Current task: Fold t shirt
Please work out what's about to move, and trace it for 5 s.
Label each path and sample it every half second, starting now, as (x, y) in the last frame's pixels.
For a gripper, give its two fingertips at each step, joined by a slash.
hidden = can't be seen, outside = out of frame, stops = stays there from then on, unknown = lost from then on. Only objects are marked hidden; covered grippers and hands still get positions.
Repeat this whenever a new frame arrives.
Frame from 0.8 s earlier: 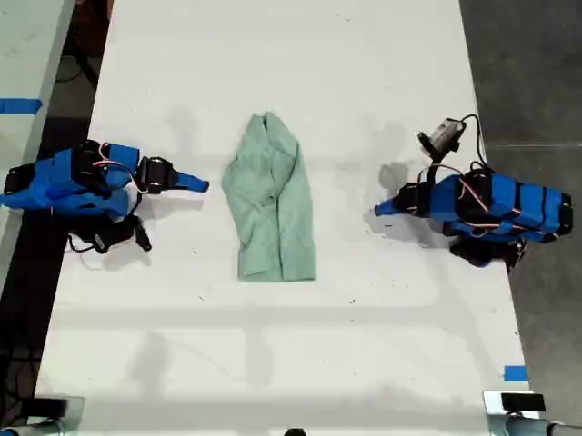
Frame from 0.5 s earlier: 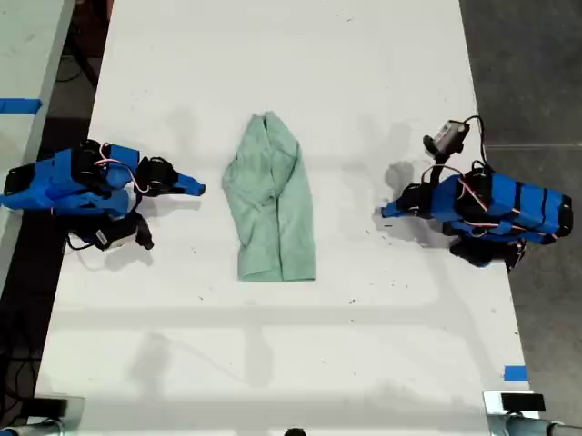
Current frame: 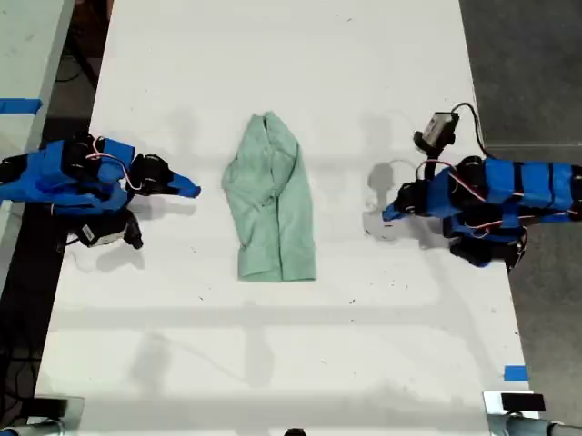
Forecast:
green t-shirt: (272, 202) (272, 202) (273, 203) (274, 205) (274, 205) (274, 205) (272, 208) (271, 212) (269, 215) (276, 176) (276, 164)
robot's left gripper: (197, 193)/(198, 193) (237, 237)/(240, 237) (252, 264)/(258, 265) (258, 274)/(259, 274) (258, 274)/(259, 274) (258, 275)/(268, 277) (242, 278)/(254, 281) (255, 283)/(256, 283) (237, 277)/(238, 277) (253, 173)/(253, 173) (249, 130)/(262, 126)
robot's right gripper: (386, 215)/(388, 215) (330, 239)/(338, 238) (324, 248)/(340, 245) (318, 256)/(339, 252) (319, 262)/(321, 261) (318, 263)/(320, 263) (318, 264)/(320, 263) (315, 265)/(317, 265) (304, 267)/(305, 267) (291, 175)/(293, 175) (313, 118)/(327, 122)

